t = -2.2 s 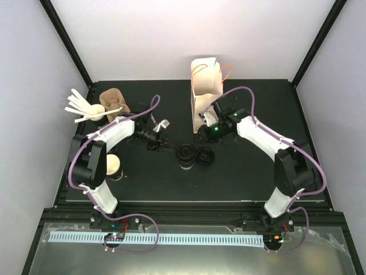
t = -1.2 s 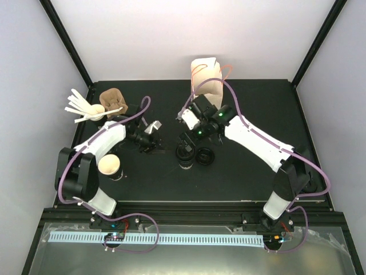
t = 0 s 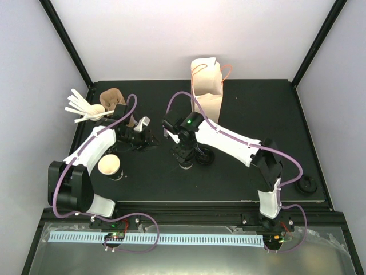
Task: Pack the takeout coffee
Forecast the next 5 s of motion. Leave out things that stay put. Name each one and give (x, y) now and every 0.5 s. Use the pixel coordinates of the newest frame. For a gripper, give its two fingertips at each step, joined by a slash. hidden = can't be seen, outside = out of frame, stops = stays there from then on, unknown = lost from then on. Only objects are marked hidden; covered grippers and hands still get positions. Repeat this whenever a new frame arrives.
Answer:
robot's left gripper: (156, 146)/(161, 143) (156, 147)/(161, 144) (156, 146)/(161, 143) (156, 145)/(161, 142) (151, 143)/(155, 140) (151, 144)/(155, 140) (159, 157)/(162, 154) (165, 159)/(168, 156) (169, 158)/(171, 155) stops
robot's right gripper: (179, 158)/(192, 144) (180, 157)/(191, 145) (179, 150)/(192, 140) (181, 142)/(197, 142) (180, 142)/(194, 149) (173, 133)/(193, 144) (186, 137)/(203, 140) (189, 139)/(195, 140) (189, 139)/(193, 140) (189, 143)/(192, 143) (189, 143)/(192, 143)

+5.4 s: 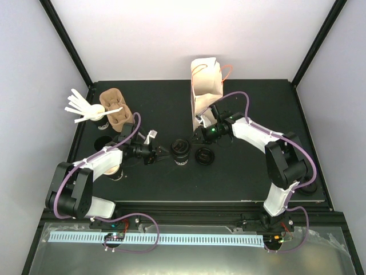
robot's left gripper: (170, 156)/(171, 153) (170, 154)/(172, 151) (171, 154)/(172, 152) (171, 154)/(172, 153) (171, 154)/(172, 153) (171, 154)/(172, 154) (171, 155)/(172, 154) (172, 155)/(172, 154) (172, 153)/(173, 152) (172, 147)/(174, 146) (176, 140)/(178, 138)
robot's right gripper: (189, 142)/(192, 143) (189, 142)/(191, 143) (188, 142)/(191, 142) (188, 143)/(190, 143) (188, 144)/(190, 144) (188, 144)/(190, 145) (188, 146)/(190, 146) (189, 145)/(190, 146) (190, 145)/(192, 146) (192, 147)/(194, 148) (189, 151)/(192, 153)

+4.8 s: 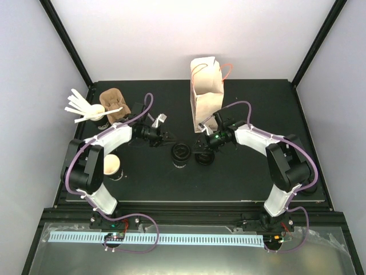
robot's left gripper: (175, 141)/(177, 140) (172, 135)/(178, 131) (160, 139)/(170, 135) (161, 146)/(171, 142) (166, 147)/(174, 143) (167, 153)/(174, 149) (169, 158)/(176, 152) (167, 154)/(175, 148) (161, 148)/(164, 145) (164, 148)/(167, 145) (167, 150)/(168, 147)
robot's right gripper: (190, 151)/(193, 152) (189, 145)/(192, 147) (185, 139)/(194, 139) (181, 159)/(195, 155) (184, 159)/(196, 157) (187, 153)/(198, 151) (184, 142)/(195, 141) (192, 141)/(203, 141) (191, 151)/(196, 153) (190, 147)/(194, 149) (190, 147)/(193, 149)

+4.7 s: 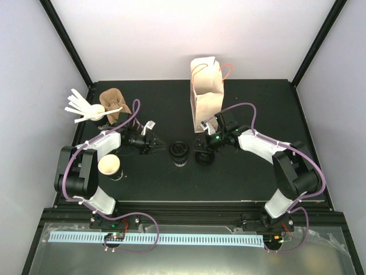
robot's left gripper: (165, 148)/(167, 146) (168, 151)/(169, 149) (168, 151)/(169, 149) (169, 150)/(169, 149) (169, 150)/(169, 149) stops

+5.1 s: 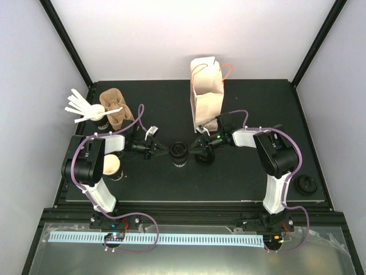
black lidded coffee cup: (179, 154) (179, 154) (179, 153) (179, 153) (179, 152) (179, 152) (179, 152) (178, 140) (177, 113) (226, 73) (235, 71)
robot's left gripper: (169, 153)/(169, 152) (169, 151)/(170, 150) (167, 149)/(170, 147) (165, 141)/(170, 136) (137, 127)/(154, 122) (133, 129)/(150, 123) (132, 129)/(150, 123) (132, 129)/(150, 123) (137, 130)/(150, 118) (179, 82)/(196, 79) (185, 90)/(196, 90)
robot's right gripper: (189, 153)/(189, 154) (188, 150)/(191, 152) (189, 148)/(195, 150) (181, 141)/(196, 139) (169, 151)/(187, 140) (173, 152)/(188, 141) (171, 153)/(185, 143) (171, 151)/(184, 142) (175, 115)/(191, 106) (231, 78)/(253, 76) (233, 77)/(254, 75)

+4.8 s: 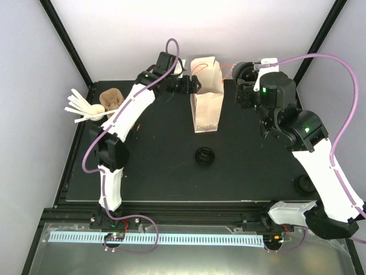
black lidded coffee cup: (244, 73) (222, 68) (211, 66) (222, 64) (226, 63) (227, 63) (223, 65) (216, 66) (214, 71) (223, 72) (233, 74)
paper bag with orange handles: (206, 95) (196, 94) (203, 96) (200, 95) (202, 95) (205, 96) (198, 99) (182, 105) (165, 125) (196, 139) (236, 140)
black plastic cup lid: (205, 156) (205, 156) (205, 156) (205, 156) (205, 156) (205, 156) (205, 156) (205, 156) (205, 156) hidden (289, 170)
robot's left gripper: (183, 88)/(201, 87) (175, 90)/(179, 89) (151, 104)/(154, 104) (171, 100)/(188, 99) (182, 93)/(194, 91) (184, 84)/(194, 83) (188, 87)/(194, 86) (174, 92)/(175, 92) (153, 126)/(154, 126) (196, 142)/(196, 141) (217, 125)/(217, 125)
robot's right gripper: (239, 80)/(262, 80) (219, 76)/(240, 72) (210, 73)/(229, 68) (218, 72)/(239, 68) (225, 70)/(247, 66) (223, 71)/(245, 67) (222, 72)/(243, 68) (216, 73)/(236, 68) (209, 77)/(229, 72) (225, 80)/(245, 75) (234, 82)/(254, 78)

